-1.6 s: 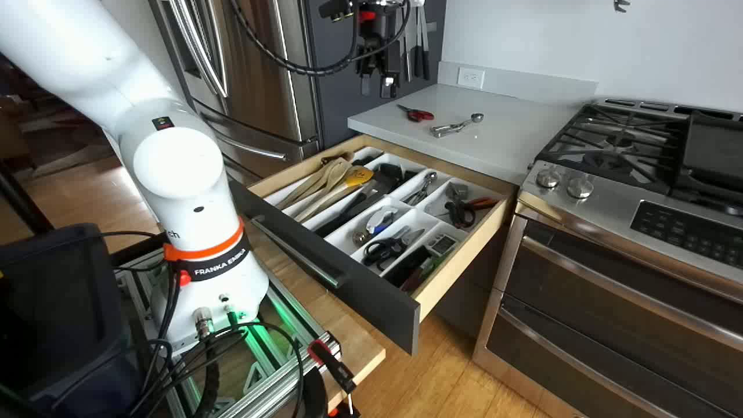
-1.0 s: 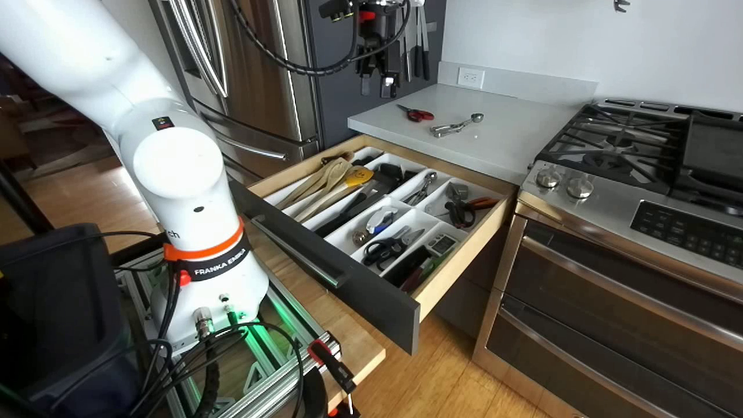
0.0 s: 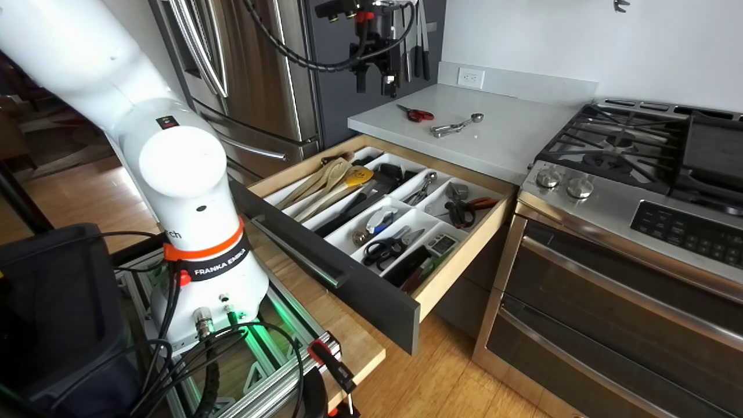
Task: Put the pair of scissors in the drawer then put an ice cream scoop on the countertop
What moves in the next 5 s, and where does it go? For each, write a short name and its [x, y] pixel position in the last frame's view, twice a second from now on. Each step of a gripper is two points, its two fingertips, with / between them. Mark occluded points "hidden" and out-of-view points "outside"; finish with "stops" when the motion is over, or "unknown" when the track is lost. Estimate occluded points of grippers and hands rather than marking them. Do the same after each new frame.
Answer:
gripper: [387, 95]/[364, 94] [390, 88]/[360, 88] [403, 98]/[373, 99] [412, 97]/[385, 98] [411, 96]/[384, 97] [412, 100]/[386, 101] [418, 111]/[394, 114] [414, 111]/[392, 115] [412, 117]/[398, 119] [410, 117]/[404, 118] [415, 119]/[413, 119]

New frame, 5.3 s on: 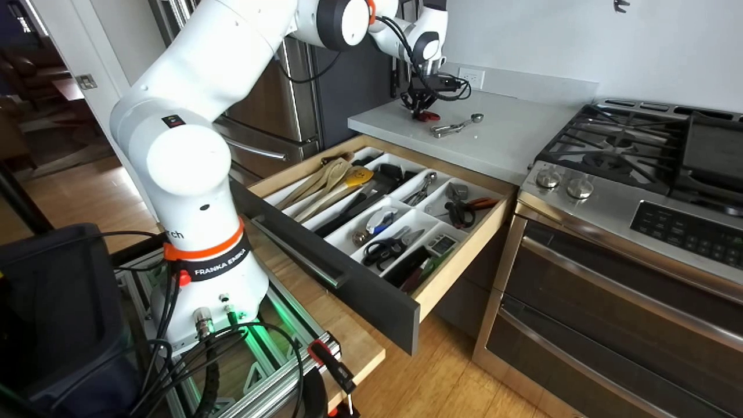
red-handled scissors: [424, 115] [426, 100] [433, 104] [426, 122] [429, 152] [433, 175] [434, 185] [432, 194] [430, 203] stops
gripper: [417, 118]/[415, 118] [418, 99]/[415, 99] [424, 105]/[421, 105] [414, 122]/[410, 122] [419, 151]/[416, 150] [422, 176]/[419, 174] [423, 180]/[420, 179] [422, 196]/[419, 195] [425, 205]/[422, 204] stops

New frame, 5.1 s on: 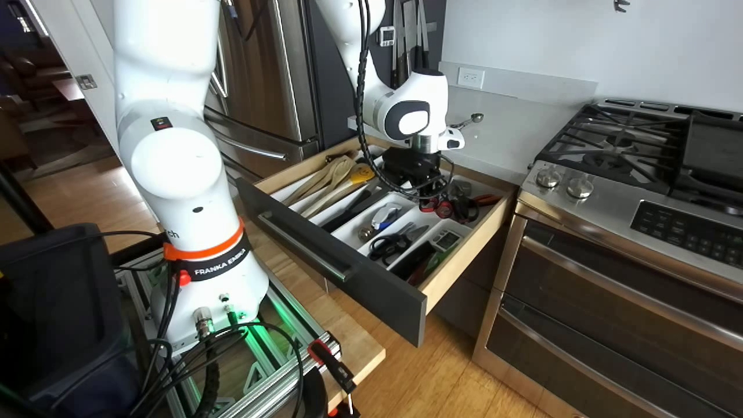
gripper: [425, 203]/[423, 202] [431, 203]/[426, 200] [439, 174]/[418, 168] [437, 139]/[409, 132] [441, 146]/[413, 140] [441, 161]/[413, 158] [440, 161]/[412, 158] [427, 180]/[403, 176] [414, 195]/[404, 193] [414, 195]/[406, 194] [419, 197]/[413, 196]

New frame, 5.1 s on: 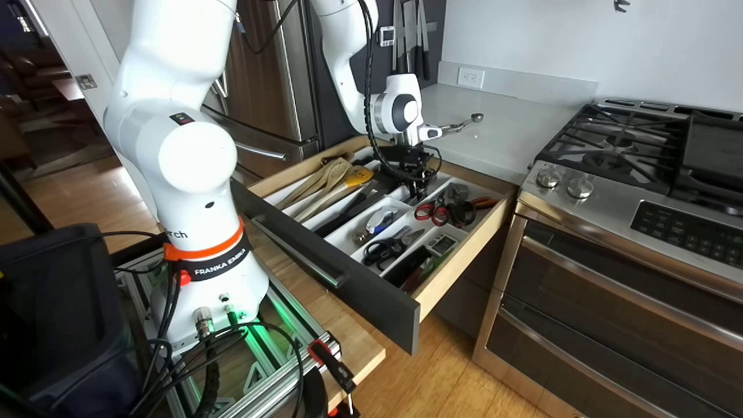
metal ice cream scoop: [420, 189] [420, 189] [420, 189] [420, 189] [420, 189] [420, 189] [420, 189] [418, 185] [406, 179] [393, 173] [382, 138]
gripper: [420, 198]/[414, 197] [420, 197]/[416, 197] [416, 196]/[410, 196] [416, 198]/[411, 198] [418, 200]/[413, 199] [418, 201]/[414, 201] [417, 201]/[415, 201] [417, 193]/[416, 193] [414, 186]/[413, 186] [399, 184]/[397, 184] [372, 151]/[370, 151]

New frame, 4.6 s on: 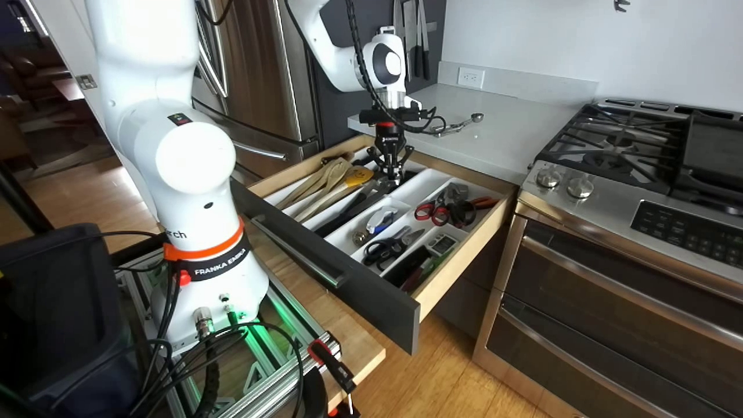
metal ice cream scoop: [390, 172] [381, 130] [397, 104] [439, 100] [465, 108] [475, 120] [477, 126] [475, 129] [475, 132] [477, 128] [478, 124]
gripper: [394, 181]/[392, 181] [370, 141]/[368, 140] [393, 110]/[392, 109] [435, 108]/[433, 107] [464, 119]/[463, 119] [469, 132]/[468, 132] [465, 138]/[464, 137] [463, 139]/[462, 138] [465, 140]/[464, 139] [470, 136]/[463, 132] [472, 129]/[464, 126]

